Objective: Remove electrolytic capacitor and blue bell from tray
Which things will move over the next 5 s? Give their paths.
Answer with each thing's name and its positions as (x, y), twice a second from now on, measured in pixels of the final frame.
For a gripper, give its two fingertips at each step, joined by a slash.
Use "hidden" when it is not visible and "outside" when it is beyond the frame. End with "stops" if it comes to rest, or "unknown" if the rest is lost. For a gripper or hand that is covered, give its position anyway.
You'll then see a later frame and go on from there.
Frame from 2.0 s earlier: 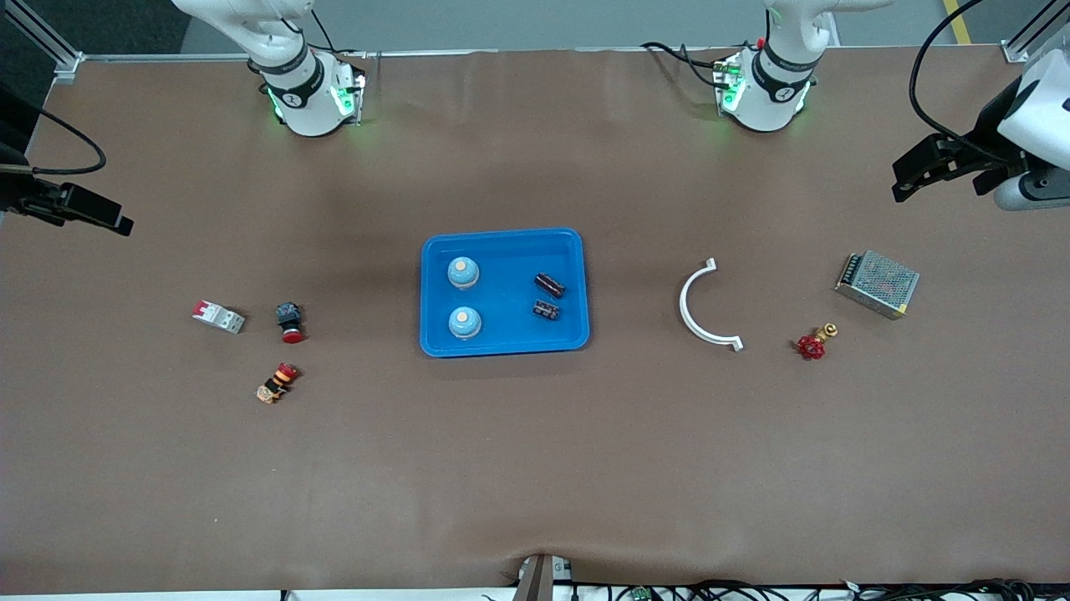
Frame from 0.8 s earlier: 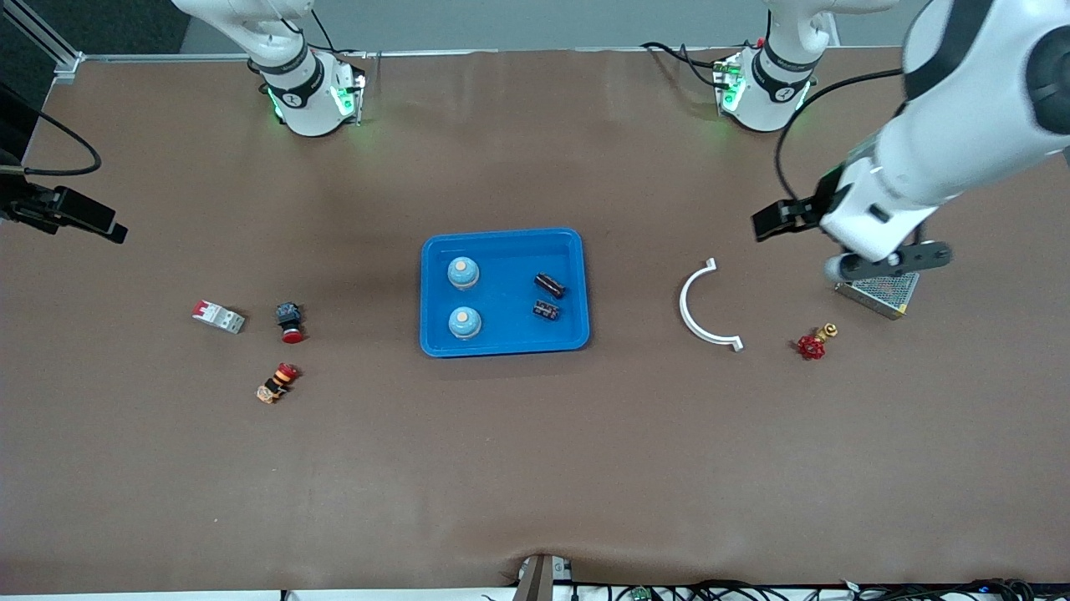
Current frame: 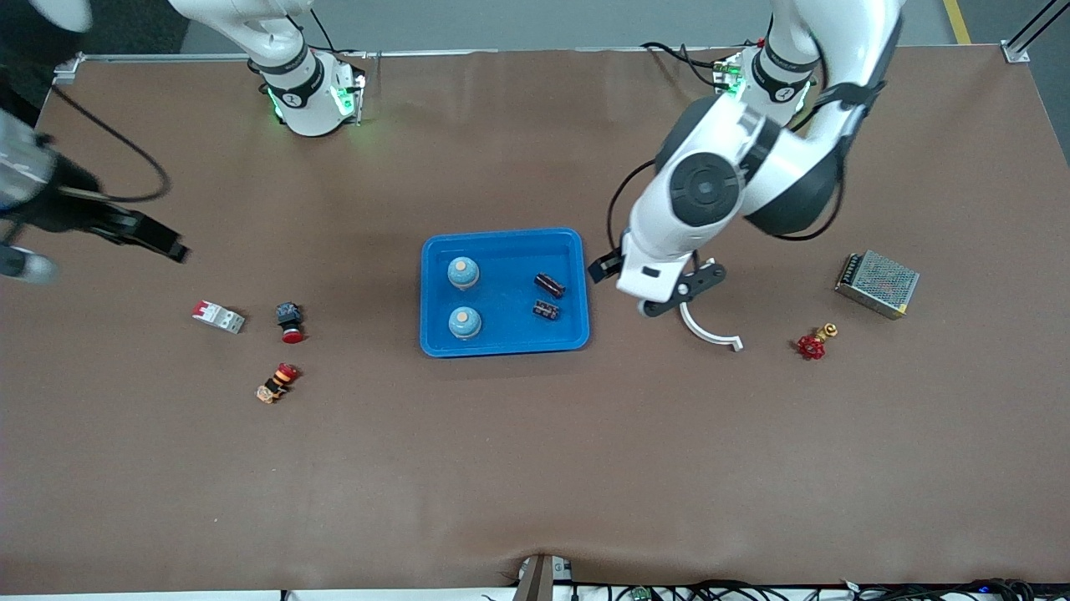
light blue bell: (463, 272) (463, 272) (463, 272) (463, 272) (463, 272) (463, 272) (463, 272) (463, 272) (429, 276) (379, 282) (326, 294)
robot's left gripper: (606, 272)/(653, 248) (553, 298)/(588, 267) (544, 304)/(567, 268) (547, 295)/(562, 264) (541, 300)/(554, 273) (545, 295)/(553, 279) (559, 297)/(566, 285) (649, 314)/(657, 301) (731, 317)/(740, 305) (724, 312)/(732, 301) (715, 324)/(735, 296)
robot's right gripper: (124, 239)/(181, 255) (311, 277)/(356, 297) (409, 287)/(446, 308) (426, 281)/(462, 302) (438, 270)/(474, 290) (441, 266)/(476, 284) (447, 263)/(482, 282) (452, 265)/(480, 281) (455, 265)/(478, 279) (410, 261)/(439, 275) (275, 296)/(311, 300)

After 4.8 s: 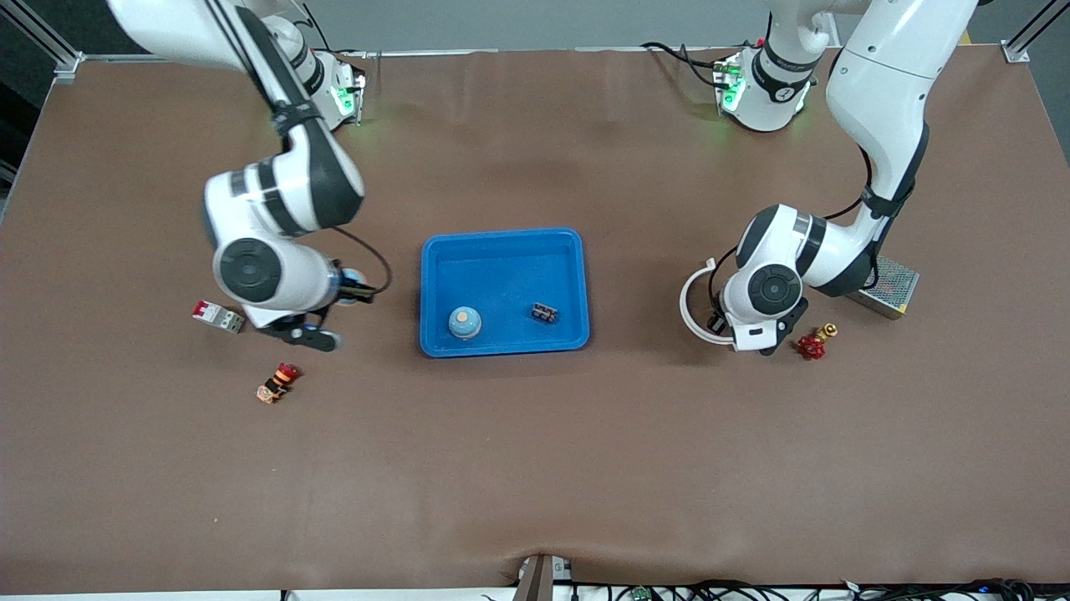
light blue bell: (349, 285) (291, 306) (233, 327) (187, 345) (193, 350) (200, 355) stops
robot's left gripper: (719, 314)/(732, 296) (688, 334)/(713, 296) (606, 320)/(625, 279) (539, 304)/(554, 268) (535, 310)/(545, 281) (536, 313)/(545, 286) (534, 322)/(543, 295) (535, 320)/(540, 305) (550, 318)/(556, 304) (622, 326)/(630, 311) (714, 322)/(723, 308)
robot's right gripper: (327, 282)/(361, 291) (179, 323)/(215, 320) (169, 338)/(203, 335) (169, 348)/(202, 344) (179, 356)/(208, 351) (185, 361)/(214, 357) (194, 359)/(222, 356) (194, 359)/(222, 356) (182, 362)/(222, 356) (221, 341)/(266, 346) (278, 320)/(323, 335)

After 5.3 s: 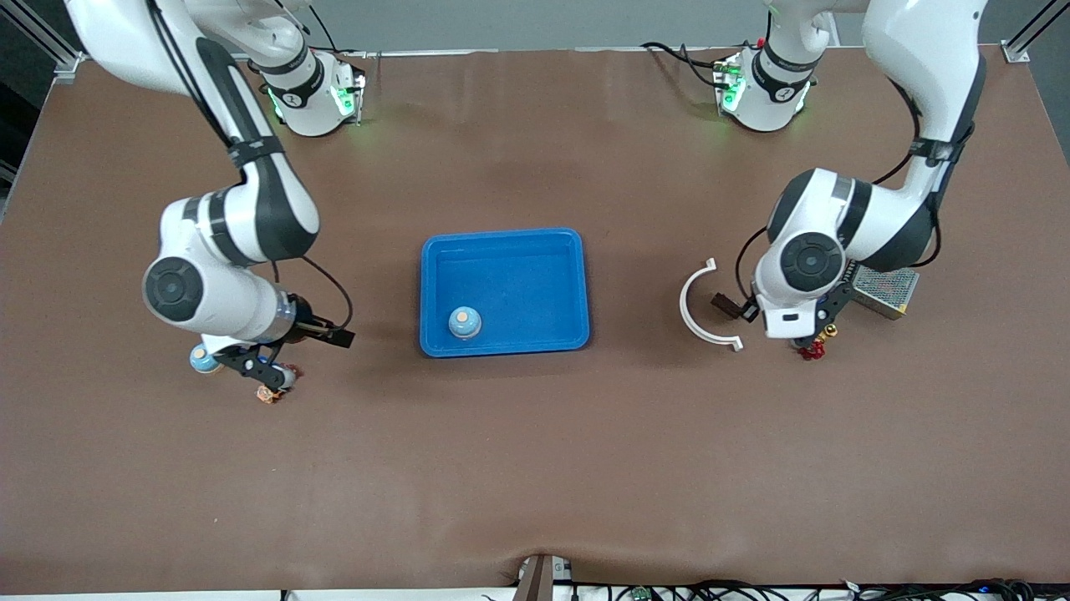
light blue bell: (465, 322) (465, 322) (465, 322) (465, 322) (465, 322) (465, 322) (465, 322) (456, 320) (407, 323) (340, 329) (302, 308)
robot's left gripper: (754, 302)/(765, 289) (777, 288)/(789, 278) (784, 289)/(797, 279) (785, 289)/(798, 280) (779, 296)/(803, 279) (785, 322)/(823, 295) (809, 339)/(851, 308) (824, 341)/(872, 309) (814, 337)/(866, 307) stops
robot's right gripper: (304, 319)/(347, 337) (374, 309)/(412, 329) (382, 309)/(419, 329) (421, 300)/(455, 321) (430, 303)/(464, 324) (445, 304)/(477, 325) (448, 305)/(479, 325) (452, 309)/(474, 324) (419, 305)/(444, 321) (333, 317)/(362, 328) (283, 301)/(312, 305)

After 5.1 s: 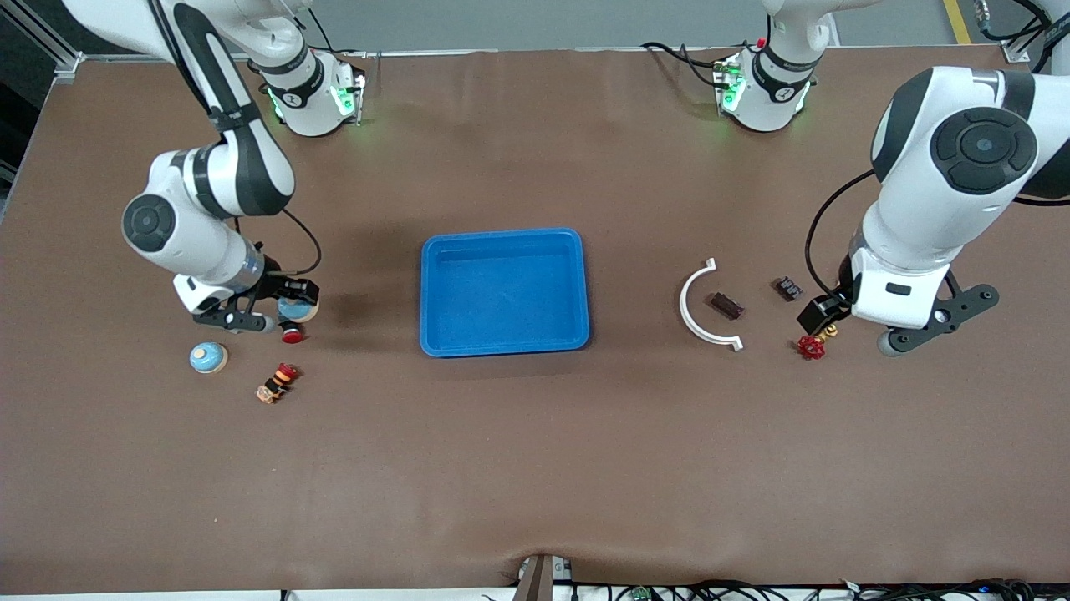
light blue bell: (298, 304) (271, 290) (245, 276) (219, 262) (224, 266) (230, 270) stops
robot's left gripper: (816, 330)/(870, 300) (826, 329)/(884, 301) (858, 287)/(927, 264) (911, 239)/(984, 227) (922, 211)/(995, 199) (908, 209)/(980, 198) stops
robot's right gripper: (285, 297)/(314, 300) (227, 277)/(255, 276) (198, 262)/(225, 261) (207, 259)/(233, 259) (214, 266)/(240, 265) (218, 267)/(243, 266) (214, 264)/(250, 264) (206, 247)/(242, 242) (154, 266)/(203, 261) (194, 299)/(251, 299) (182, 310)/(240, 312)

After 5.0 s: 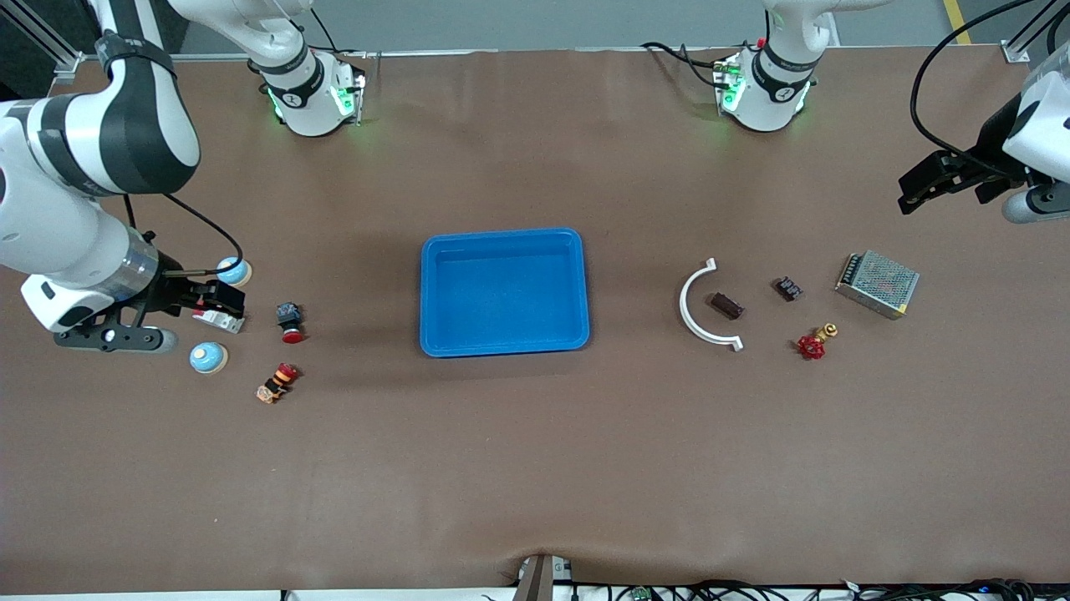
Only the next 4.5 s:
robot's right gripper: (182, 311)/(240, 312) (141, 291)/(204, 294) (90, 267)/(157, 274) (84, 256)/(151, 262) (42, 216)/(111, 226) (25, 187)/(94, 197) (46, 185)/(112, 191) (74, 187)/(139, 191) (90, 189)/(152, 192) (83, 191)/(147, 195)

